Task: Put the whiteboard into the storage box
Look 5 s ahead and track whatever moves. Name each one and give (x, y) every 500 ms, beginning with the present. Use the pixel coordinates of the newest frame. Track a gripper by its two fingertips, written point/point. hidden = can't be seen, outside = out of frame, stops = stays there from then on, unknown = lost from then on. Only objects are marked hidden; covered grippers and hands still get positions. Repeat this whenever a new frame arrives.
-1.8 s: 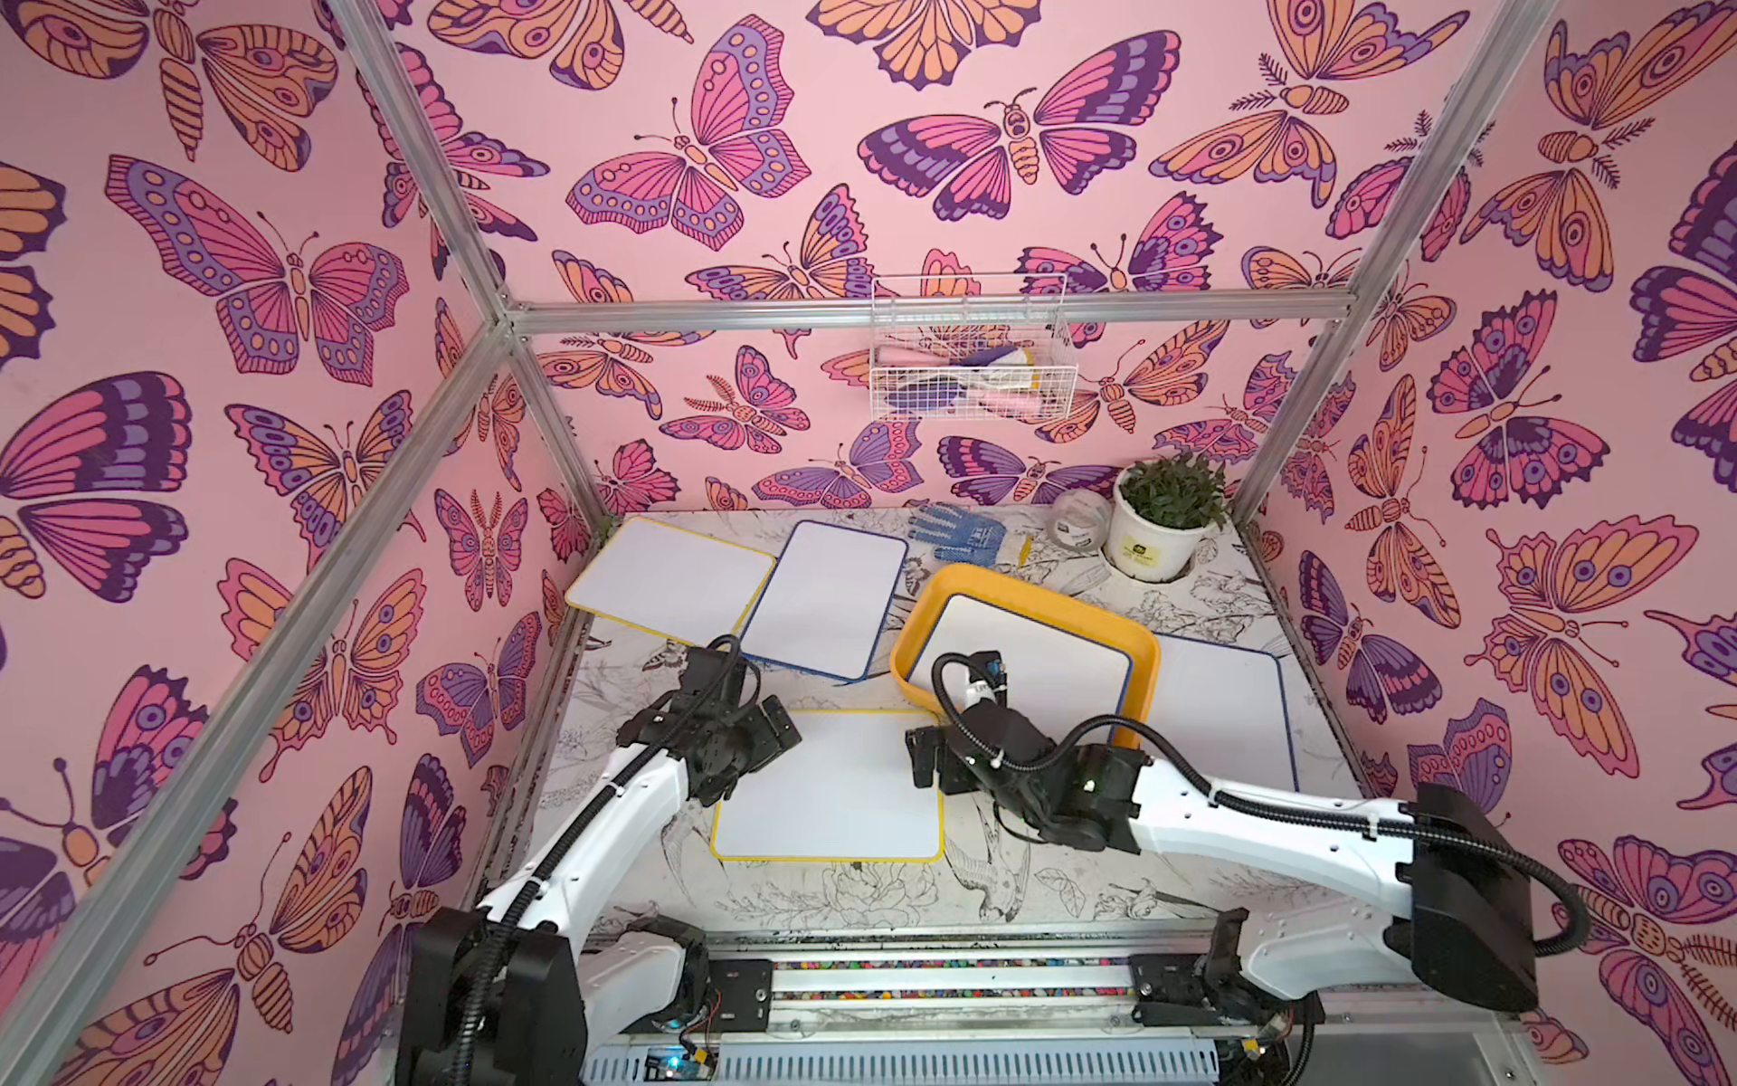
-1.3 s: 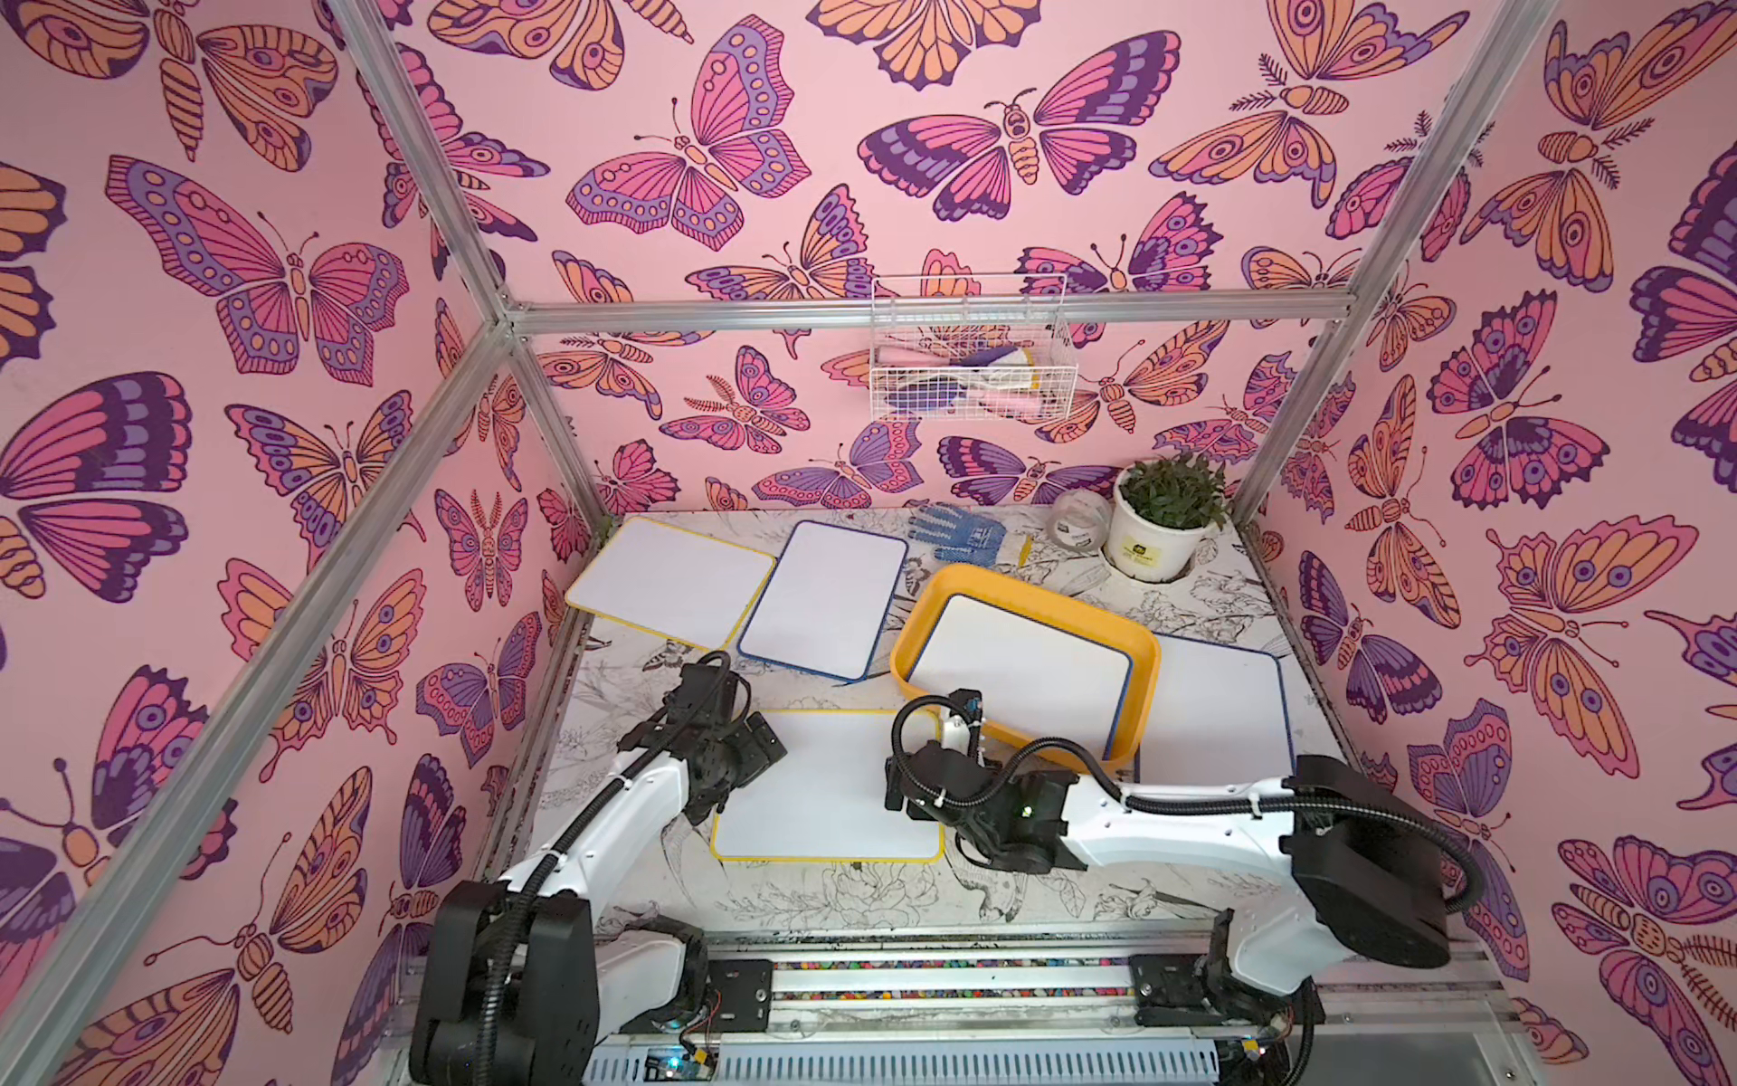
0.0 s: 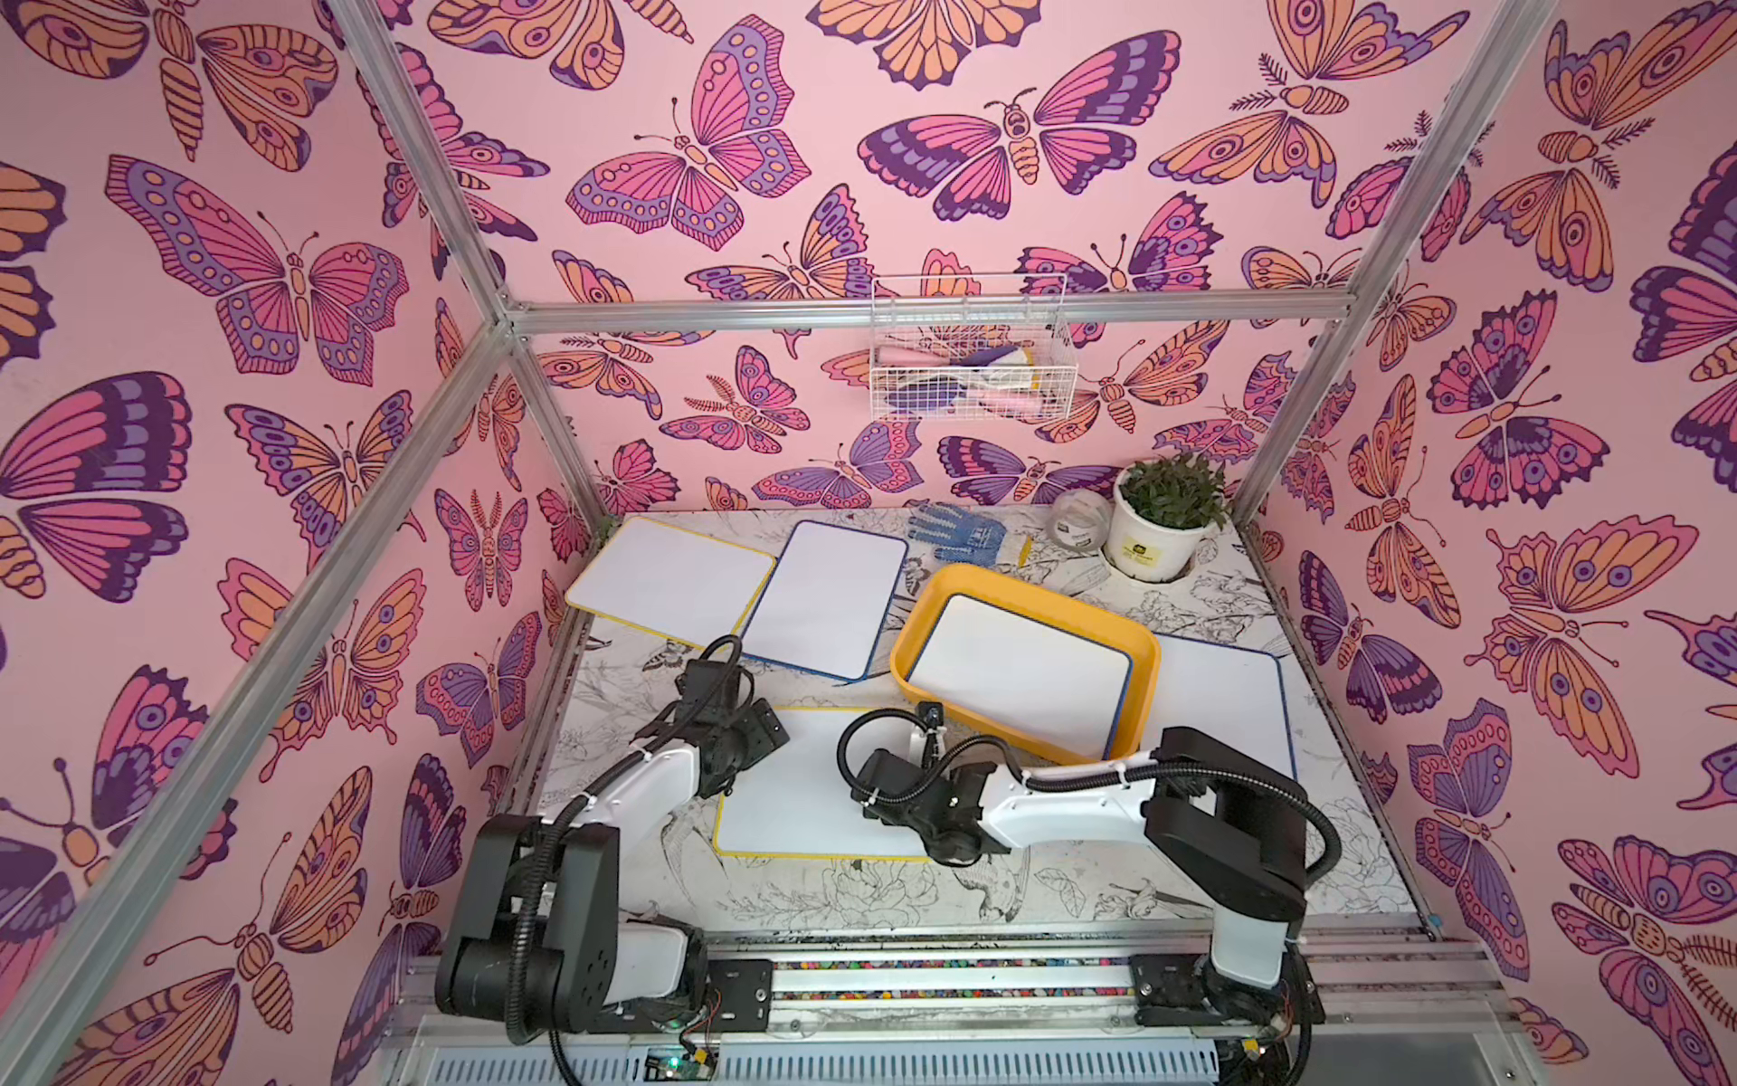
yellow-framed whiteboard: (833, 782) (833, 782) (833, 785) (830, 787) (830, 787) (836, 782) (866, 790) stops
robot's left gripper: (724, 767)/(775, 731) (726, 766)/(775, 730) (728, 764)/(777, 728) (729, 763)/(777, 727) (728, 761)/(776, 726) (734, 759)/(782, 726) (765, 758)/(815, 730) (776, 764)/(827, 735) (775, 766)/(825, 736) (775, 766)/(825, 736) (779, 749)/(827, 721)
robot's right gripper: (875, 779)/(942, 783) (875, 782)/(941, 786) (888, 767)/(943, 795) (900, 762)/(943, 802) (903, 761)/(942, 799) (904, 764)/(947, 796) (929, 781)/(978, 812) (940, 782)/(997, 806) (940, 784)/(1005, 799) (941, 787)/(1006, 804) (926, 781)/(989, 798)

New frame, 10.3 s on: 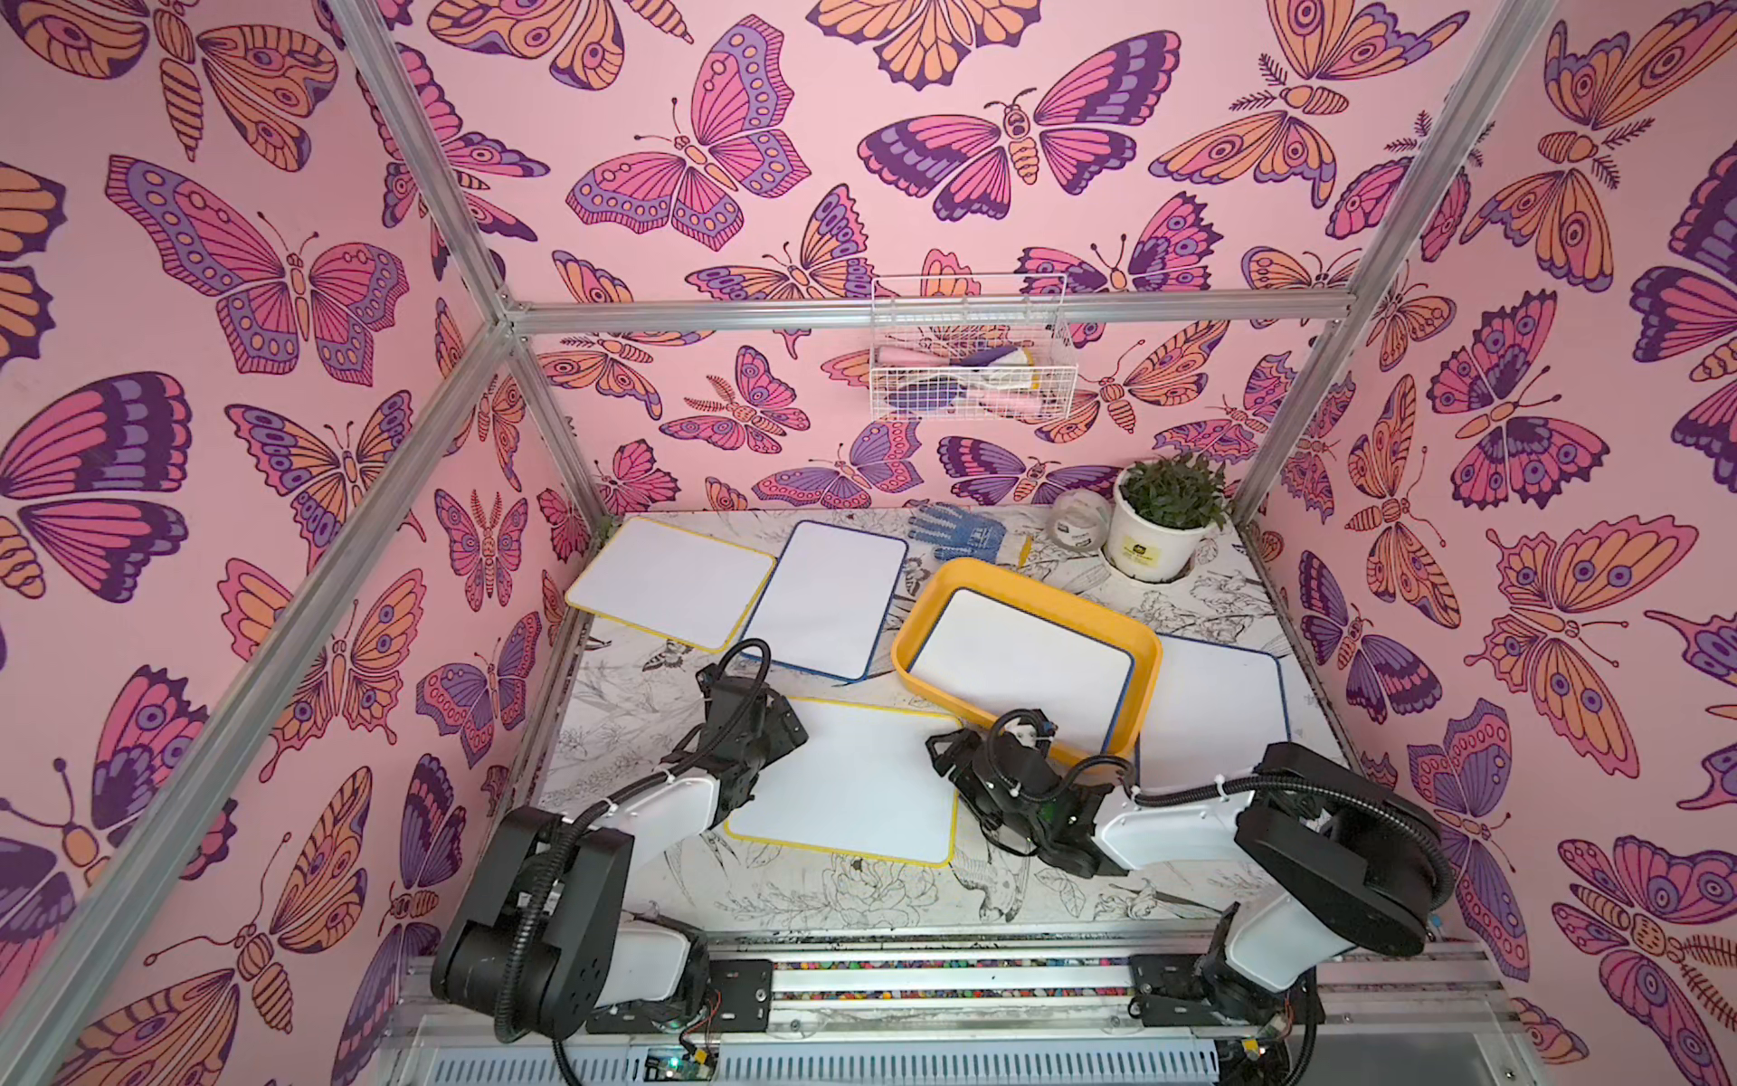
yellow-framed whiteboard: (844, 776) (849, 786) (866, 797) (874, 802) (879, 806) (879, 804) (873, 797) (862, 798) (855, 794) stops
robot's left gripper: (746, 750)/(795, 720) (752, 750)/(800, 721) (765, 753)/(812, 724) (780, 760)/(824, 729) (779, 764)/(822, 731) (779, 765)/(822, 732) (779, 750)/(822, 719) (775, 744)/(818, 713) (766, 742)/(810, 712) stops
robot's right gripper: (926, 744)/(956, 781) (939, 757)/(962, 801) (940, 774)/(978, 810) (941, 785)/(989, 815) (951, 781)/(1006, 805) (950, 799)/(1007, 825) (934, 789)/(988, 818) (938, 788)/(976, 829) (940, 779)/(968, 821) (931, 767)/(962, 796) (930, 767)/(962, 793)

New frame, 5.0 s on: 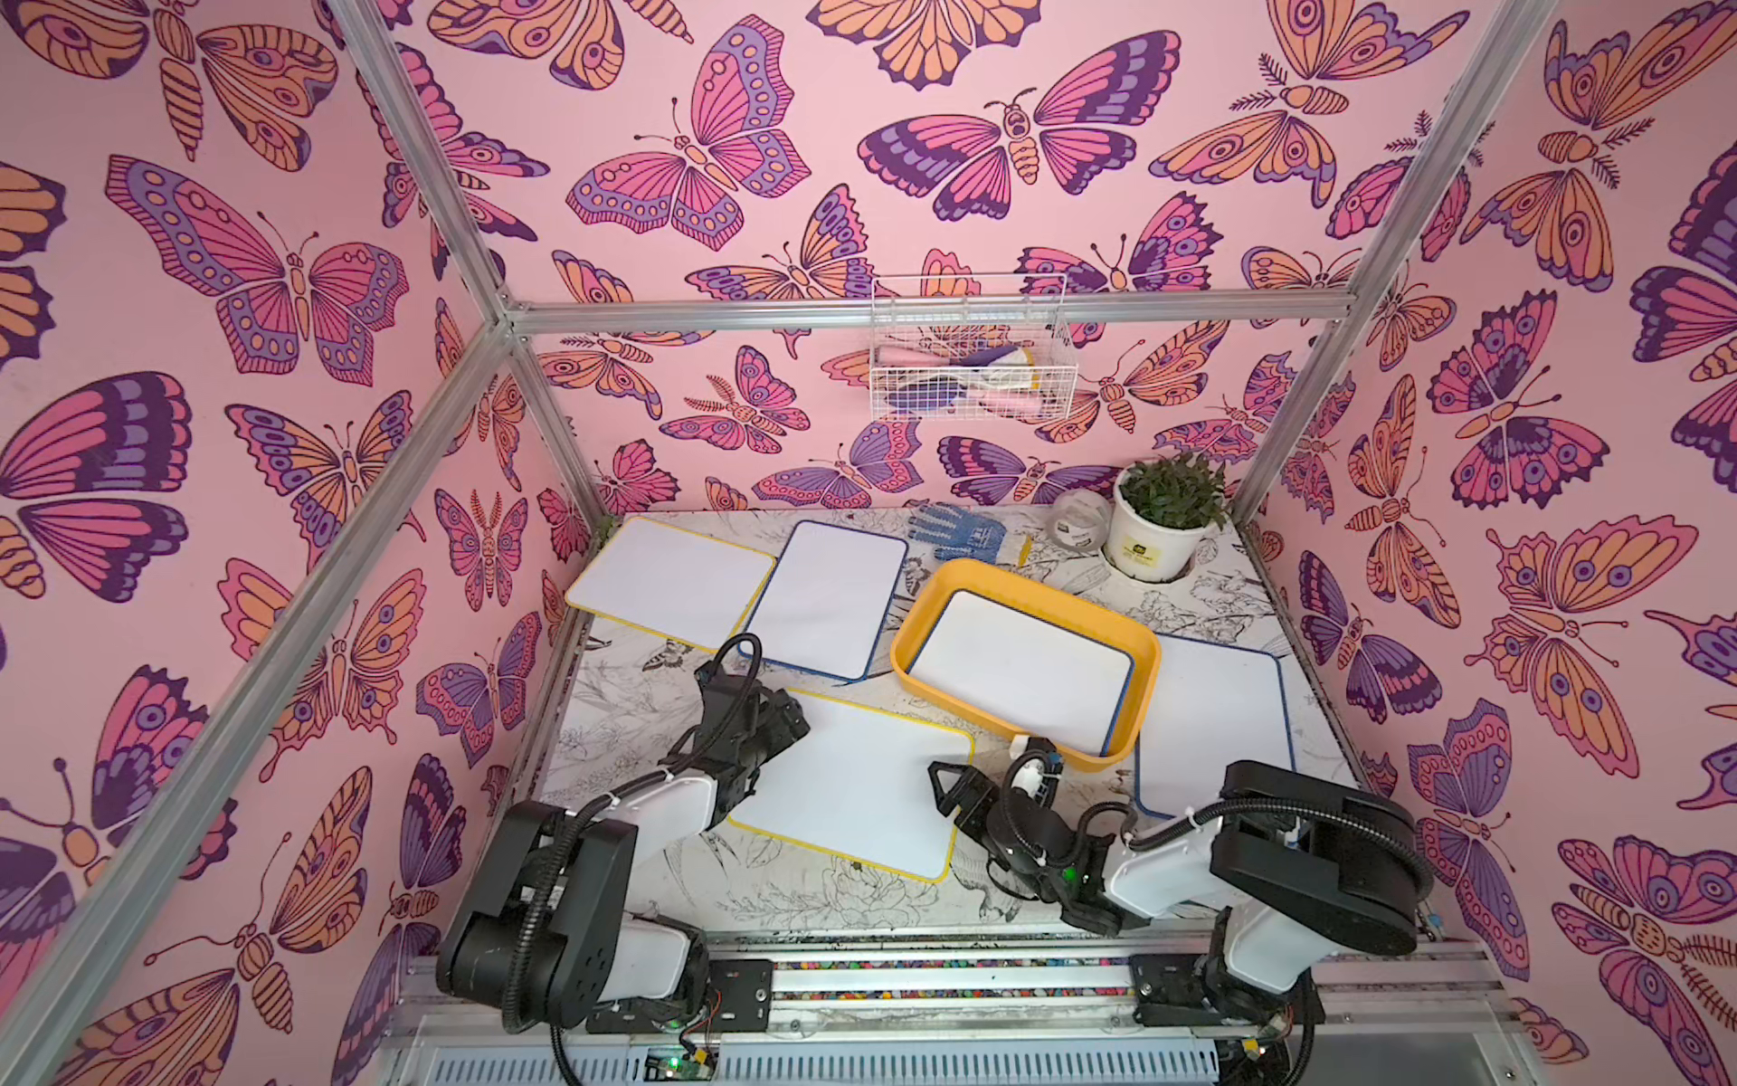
robot's right gripper: (930, 768)/(962, 794) (944, 761)/(960, 787) (950, 770)/(957, 792) (936, 753)/(951, 775) (924, 756)/(952, 772) (936, 785)/(983, 798) (950, 782)/(1009, 802) (931, 786)/(992, 804) (929, 770)/(980, 796) (937, 760)/(965, 801) (925, 776)/(947, 811)

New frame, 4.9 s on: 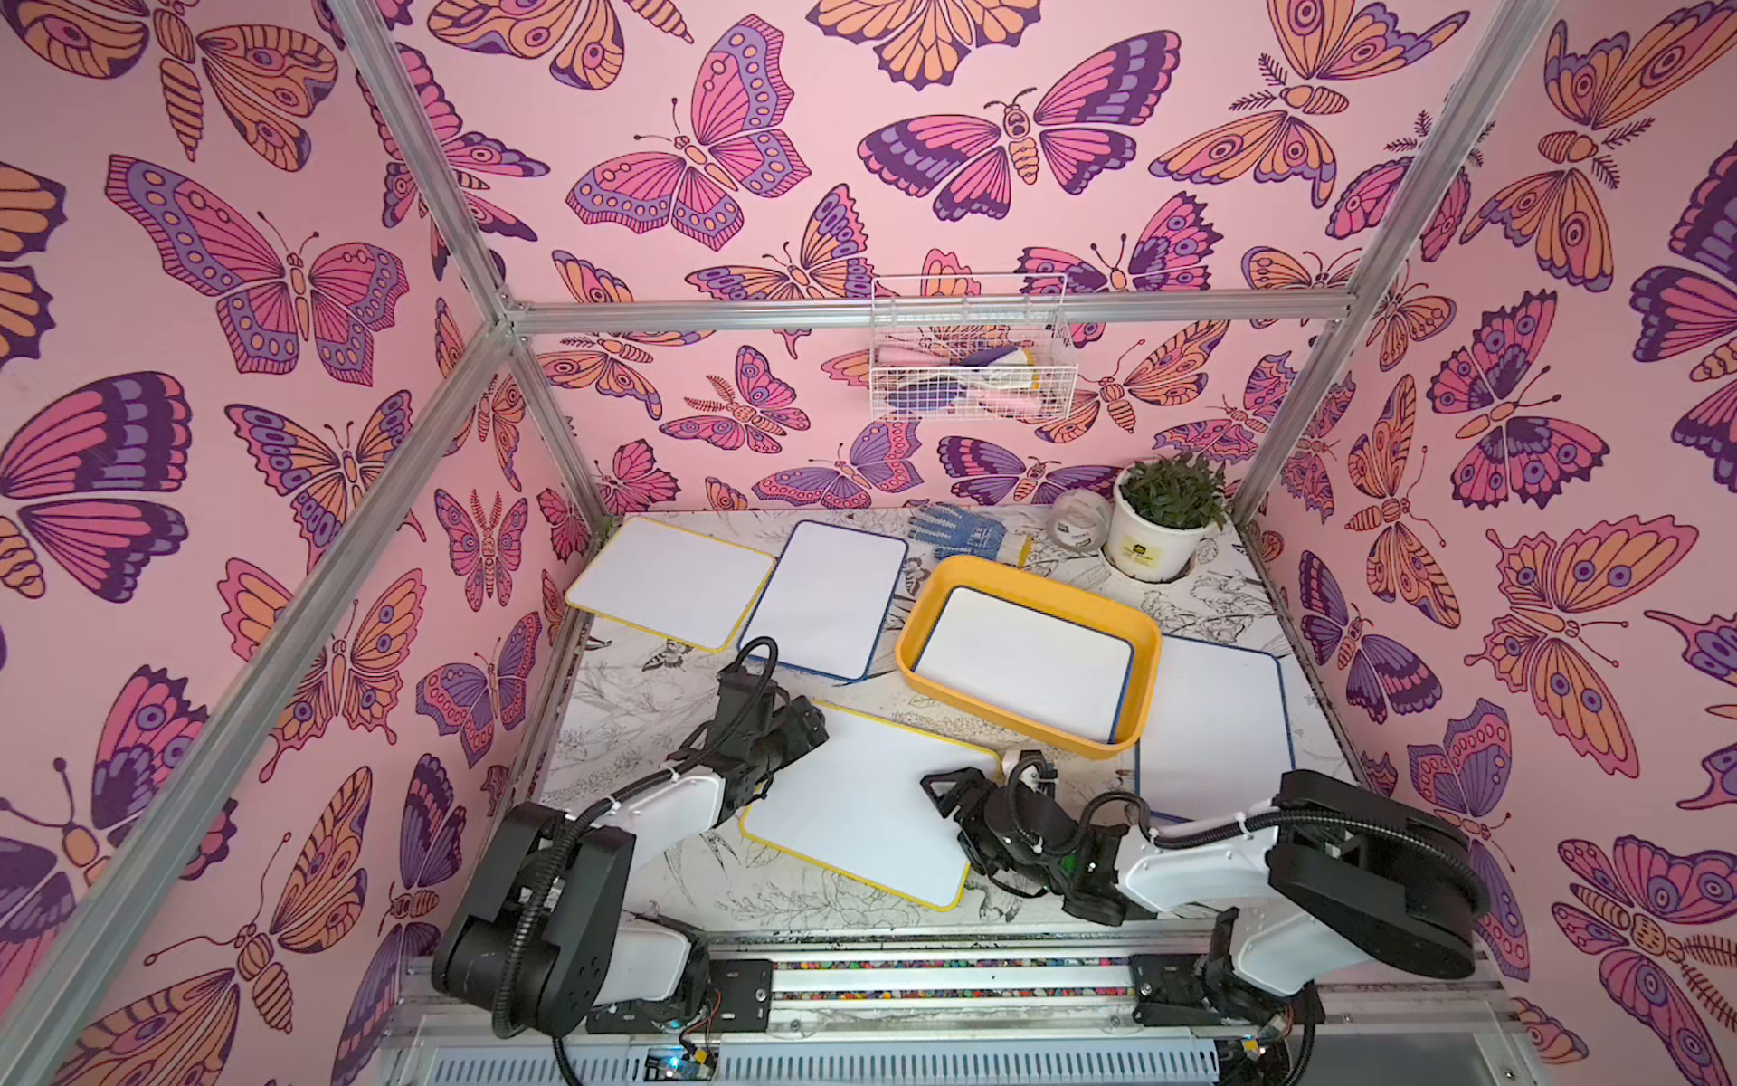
yellow-framed whiteboard: (871, 798) (874, 789) (878, 785) (888, 783) (895, 775) (933, 719) (1015, 645) (1051, 616) (1045, 610) (1036, 611) (1041, 635)
robot's left gripper: (776, 752)/(821, 723) (776, 756)/(821, 726) (781, 771)/(826, 738) (771, 796)/(818, 760) (752, 730)/(806, 695) (735, 628)/(810, 604) (796, 607)/(872, 624) (854, 632)/(919, 668) stops
robot's right gripper: (923, 780)/(946, 819) (928, 768)/(941, 787) (944, 769)/(948, 773) (959, 769)/(961, 771) (960, 766)/(962, 767) (990, 697)/(993, 699) (1078, 635)/(1080, 638) (1125, 609)/(1127, 612) (1109, 603)/(1111, 606) (1099, 596)/(1099, 598) (1103, 632)/(1104, 635)

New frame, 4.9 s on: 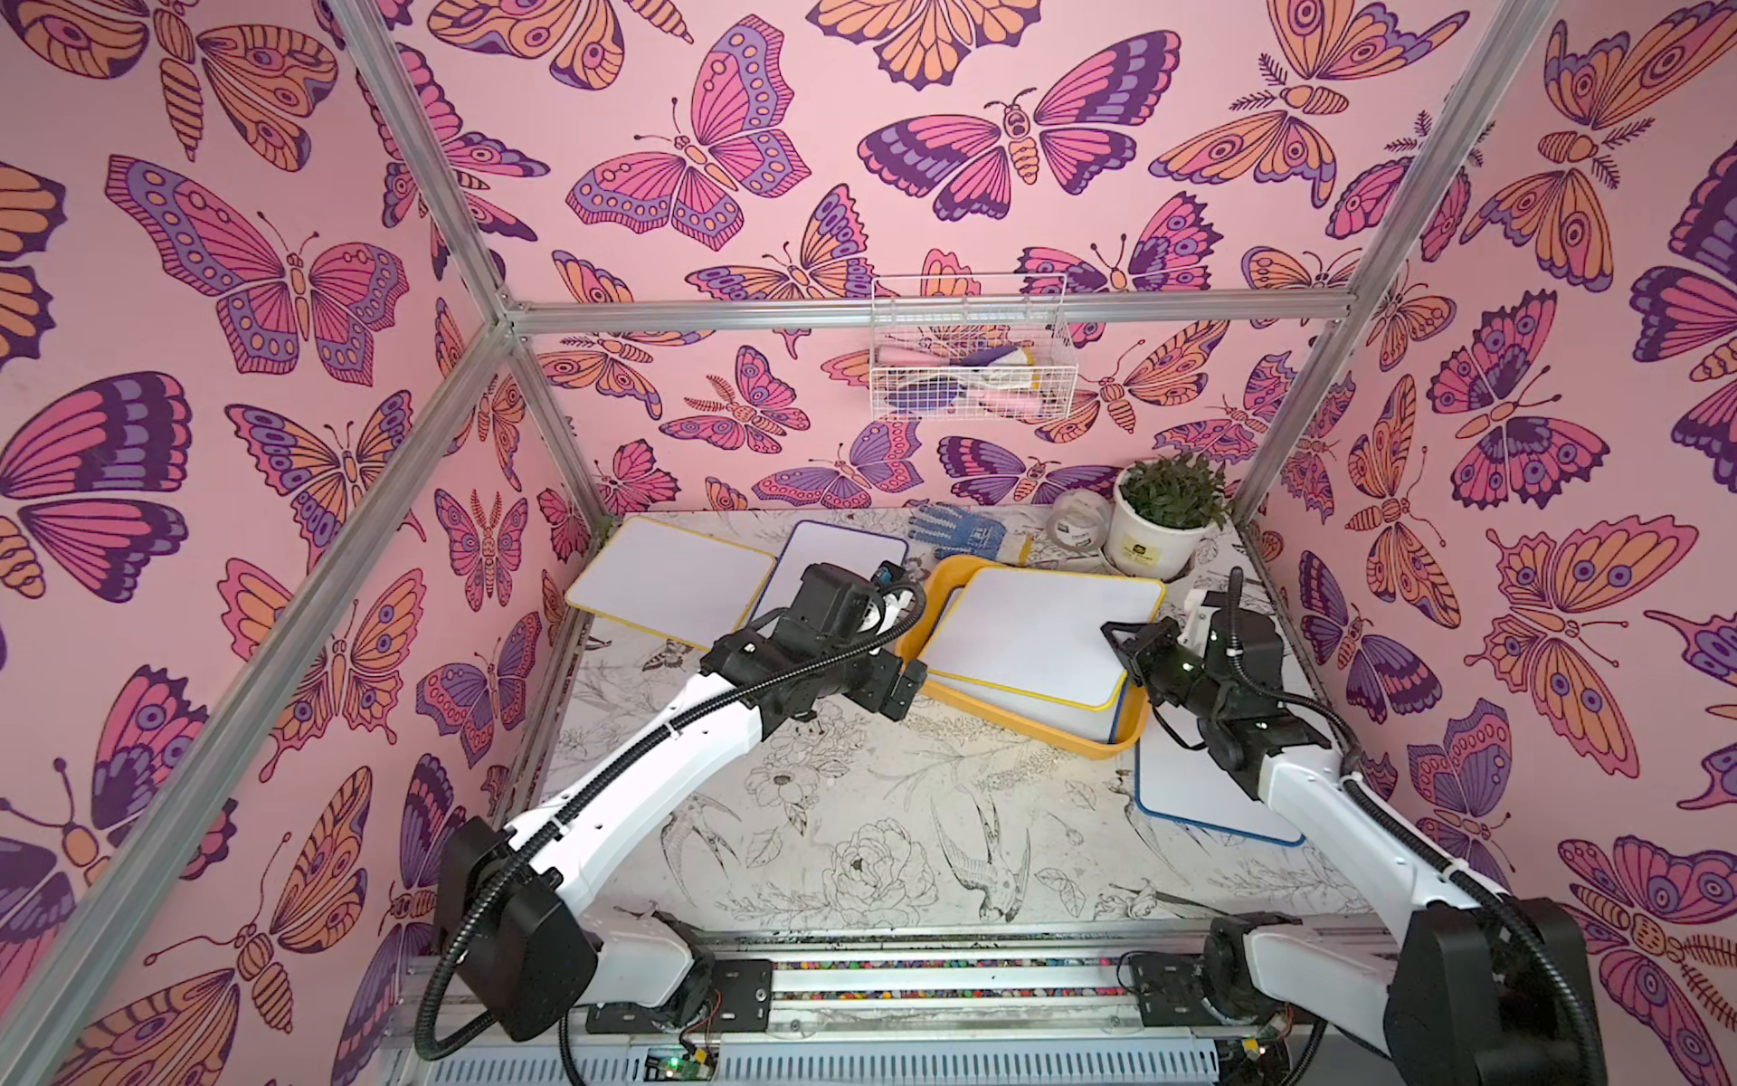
yellow-framed whiteboard: (1042, 633) (1034, 646) (1019, 653) stops
blue-framed whiteboard: (825, 600) (825, 600) (825, 600) (825, 600) (825, 600) (825, 600) (825, 602) (822, 614) (814, 657) (802, 710) (798, 738)
robot's left gripper: (859, 641)/(921, 677) (857, 641)/(919, 676) (838, 639)/(902, 667) (826, 643)/(890, 666) (796, 650)/(860, 655) (793, 642)/(850, 632) (797, 658)/(851, 644) (790, 678)/(844, 660) (782, 732)/(835, 707) (782, 811)/(836, 781) (786, 809)/(846, 781)
robot's right gripper: (1105, 626)/(1106, 629) (1091, 638)/(1093, 642) (1071, 635)/(1085, 664) (1092, 646)/(1131, 684) (1070, 643)/(1123, 665) (1014, 676)/(1068, 682) (1015, 676)/(1068, 679) (1015, 678)/(1068, 679) (1008, 682)/(1060, 683) (949, 707)/(1004, 701) (897, 732)/(952, 724)

